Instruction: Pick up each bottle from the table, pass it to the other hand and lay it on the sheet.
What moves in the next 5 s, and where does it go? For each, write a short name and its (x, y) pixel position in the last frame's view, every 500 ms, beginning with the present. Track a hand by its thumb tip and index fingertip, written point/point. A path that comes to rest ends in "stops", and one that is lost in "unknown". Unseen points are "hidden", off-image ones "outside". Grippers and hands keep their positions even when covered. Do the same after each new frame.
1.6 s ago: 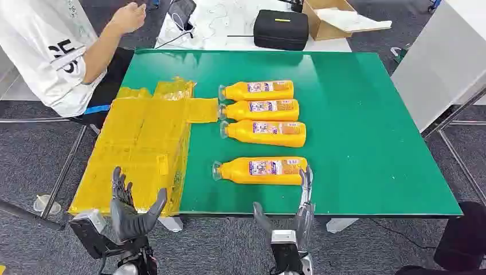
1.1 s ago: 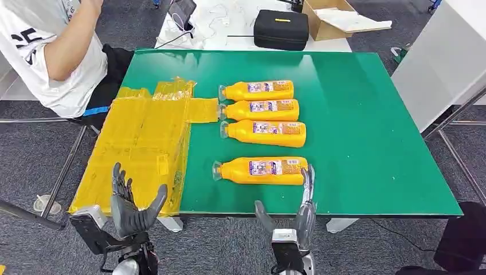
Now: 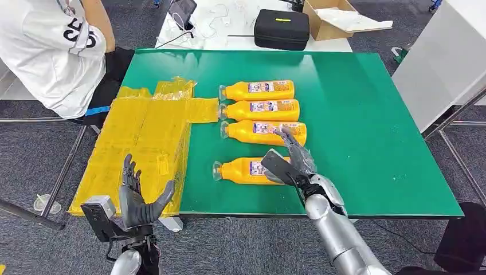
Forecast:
orange detergent bottle: (262, 170) (262, 170) (262, 170) (262, 169) (262, 167) (259, 163) (250, 157) (242, 152) (232, 153) (214, 164) (197, 172)
left robot hand: (171, 182)/(129, 155) (171, 182)/(130, 155) (171, 182)/(130, 155) (174, 181)/(133, 156) (178, 181)/(138, 157) (183, 182)/(147, 155) (193, 182)/(163, 147) (203, 182)/(179, 140) (211, 183)/(190, 137) (215, 184)/(193, 140) (213, 183)/(195, 143)
right robot hand: (267, 175)/(279, 128) (266, 179)/(275, 133) (265, 182)/(270, 138) (271, 185)/(269, 142) (277, 183)/(270, 147) (272, 182)/(269, 151) (261, 182)/(267, 149) (250, 182)/(265, 148) (238, 187)/(257, 149) (222, 198)/(237, 157) (207, 206)/(219, 165)

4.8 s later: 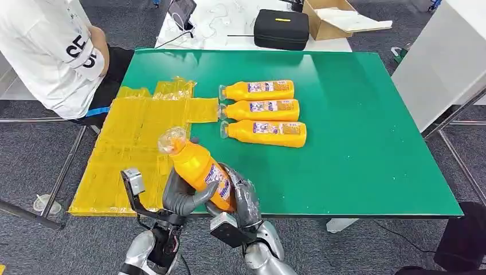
orange detergent bottle: (199, 170) (195, 176) (190, 181) (164, 167) (123, 141) (105, 127) (120, 144) (116, 167) (129, 169) (135, 170) (138, 172)
orange detergent bottle: (265, 133) (265, 133) (265, 133) (268, 140) (274, 152) (276, 169) stops
left robot hand: (216, 183)/(195, 140) (210, 183)/(194, 148) (204, 183)/(192, 156) (180, 166)/(161, 144) (145, 137)/(110, 121) (130, 128)/(104, 103) (137, 152)/(140, 125) (138, 177)/(138, 152) (152, 185)/(156, 151) (168, 191)/(168, 150) (166, 175)/(150, 134)
right robot hand: (209, 204)/(221, 163) (205, 208)/(216, 168) (201, 211)/(210, 173) (211, 206)/(221, 162) (230, 194)/(243, 141) (246, 188)/(254, 125) (247, 193)/(254, 122) (241, 188)/(248, 125) (213, 189)/(245, 128) (208, 190)/(243, 131) (209, 193)/(239, 137)
human hand (person's right) on the left: (93, 27)/(99, 29) (89, 25)/(97, 26) (86, 23)/(96, 23) (129, 57)/(138, 60) (201, 115)/(207, 123) (244, 156)/(248, 168) (245, 148)/(245, 162) (150, 17)/(157, 18) (85, 14)/(92, 16) (90, 21)/(97, 24) (91, 24)/(98, 26)
human hand (person's left) on the right: outside outside outside outside outside (126, 49)/(131, 51) outside (128, 36)/(135, 40) (146, 49)/(156, 49) stops

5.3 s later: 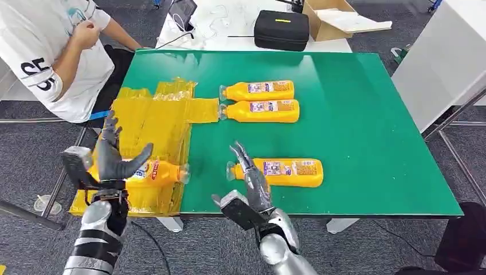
orange detergent bottle: (137, 172) (139, 138) (142, 104) (144, 70) (145, 77) stops
orange detergent bottle: (276, 172) (276, 172) (276, 172) (276, 172) (276, 171) (281, 169) (282, 157) (281, 142) (279, 128) (236, 146) (193, 165)
orange detergent bottle: (260, 110) (260, 110) (260, 110) (260, 110) (260, 110) (260, 110) (260, 110) (260, 110) (260, 110) (260, 140) (260, 170)
left robot hand: (150, 145)/(112, 112) (147, 149)/(106, 119) (143, 154)/(100, 126) (139, 158)/(94, 133) (146, 158)/(105, 133) (151, 159)/(112, 134) (163, 164)/(130, 133) (176, 170)/(150, 132) (190, 175)/(171, 130) (199, 178)/(184, 132) (208, 180)/(197, 134)
right robot hand: (214, 197)/(236, 143) (235, 193)/(251, 143) (256, 190)/(266, 142) (276, 186)/(280, 142) (283, 187)/(282, 143) (291, 183)/(287, 151) (289, 175)/(292, 146) (284, 167)/(296, 137) (279, 160)/(301, 128) (244, 178)/(259, 142) (208, 196)/(218, 157)
human hand (person's right) on the left: (87, 22)/(96, 24) (99, 37)/(107, 41) (112, 51)/(117, 58) (124, 66)/(128, 75) (123, 70)/(125, 81) (123, 72)/(124, 83) (152, 78)/(155, 88) (189, 84)/(195, 95) (226, 91)/(235, 102) (226, 116)/(228, 127) (227, 141)/(221, 153)

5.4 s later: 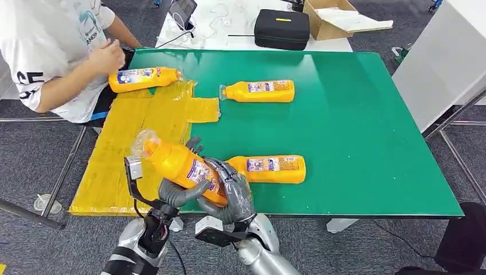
orange detergent bottle: (185, 169) (179, 170) (178, 170) (175, 165) (147, 147) (105, 122) (118, 135) (128, 145) (138, 155) (143, 161) (142, 163)
left robot hand: (207, 182)/(197, 139) (198, 176)/(197, 150) (197, 174)/(189, 148) (195, 170)/(186, 143) (170, 147)/(153, 125) (128, 131)/(97, 102) (125, 148)/(128, 115) (137, 158)/(140, 124) (149, 167)/(153, 132) (159, 174)/(161, 136) (169, 177)/(164, 133)
right robot hand: (200, 199)/(207, 160) (194, 199)/(202, 160) (190, 205)/(200, 158) (192, 206)/(211, 152) (220, 188)/(225, 144) (272, 160)/(281, 104) (256, 161)/(293, 100) (245, 163)/(281, 103) (235, 166)/(269, 106) (228, 168)/(260, 108) (226, 171)/(256, 111)
human hand (person's right) on the left: (116, 41)/(121, 48) (111, 74)/(116, 84) (113, 88)/(118, 94) (113, 89)/(118, 94) (113, 88)/(118, 94) (113, 87)/(118, 94) (112, 86)/(118, 94) (113, 86)/(118, 94) (114, 86)/(119, 95) (112, 81)/(117, 90) (109, 67)/(112, 78)

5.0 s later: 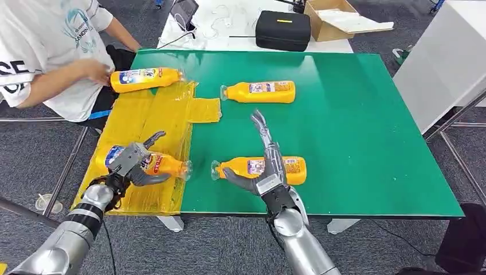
orange detergent bottle: (142, 163) (141, 163) (143, 135) (145, 106) (146, 89) stops
orange detergent bottle: (260, 170) (260, 170) (261, 170) (261, 170) (263, 169) (264, 167) (264, 165) (252, 162) (241, 158) (227, 158) (199, 169)
orange detergent bottle: (258, 91) (258, 91) (258, 91) (258, 91) (258, 91) (258, 91) (258, 92) (259, 94) (259, 96) (259, 108) (256, 159)
left robot hand: (169, 177)/(164, 133) (115, 120)/(85, 107) (121, 131)/(84, 114) (128, 143)/(83, 121) (135, 150)/(87, 125) (144, 150)/(101, 125) (154, 152)/(117, 125) (170, 161)/(144, 128) (187, 170)/(171, 131) (202, 178)/(194, 134) (208, 180)/(200, 138)
right robot hand: (226, 171)/(256, 111) (223, 179)/(249, 123) (243, 181)/(260, 130) (263, 183)/(271, 136) (276, 184)/(277, 142) (280, 182)/(278, 147) (280, 181)/(277, 150) (266, 182)/(270, 151) (252, 184)/(263, 151) (236, 187)/(252, 153) (211, 200)/(224, 162)
human hand (person's right) on the left: (109, 67)/(112, 78) (121, 144)/(118, 157) (124, 119)/(123, 129) (126, 93)/(128, 101) (127, 78)/(132, 85) (127, 79)/(132, 85) (135, 81)/(139, 88) (171, 88)/(173, 96) (207, 96)/(207, 105) (233, 110)/(231, 120) (221, 152)/(218, 159)

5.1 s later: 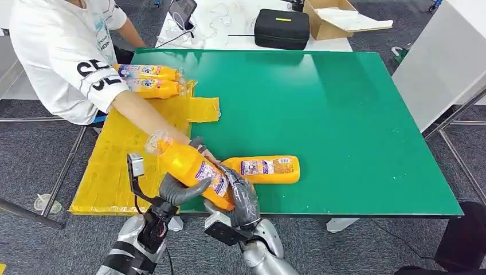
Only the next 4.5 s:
orange detergent bottle: (193, 172) (189, 174) (166, 159) (130, 133) (110, 116) (121, 126) (134, 148) (138, 158) (139, 162) (139, 163)
left robot hand: (209, 180)/(201, 139) (201, 178)/(194, 146) (178, 159)/(165, 136) (146, 129)/(121, 115) (126, 118)/(103, 99) (134, 137)/(130, 105) (151, 158)/(156, 132) (156, 170)/(161, 140) (157, 179)/(164, 138) (159, 180)/(164, 137)
right robot hand: (207, 202)/(218, 164) (203, 204)/(214, 166) (222, 195)/(233, 154) (256, 179)/(268, 132) (277, 170)/(290, 116) (274, 173)/(286, 111) (258, 170)/(273, 110) (233, 166)/(263, 113) (223, 168)/(257, 115) (221, 169)/(254, 116)
human hand (person's right) on the left: (219, 160)/(215, 167) outside outside outside outside (81, 19)/(89, 22) (74, 19)/(83, 21) (74, 20)/(83, 22) (77, 21)/(85, 24) (78, 22)/(86, 24)
second person's hand: outside outside outside outside outside (482, 246)/(474, 251) (480, 240)/(467, 243) (483, 244)/(472, 247) outside outside

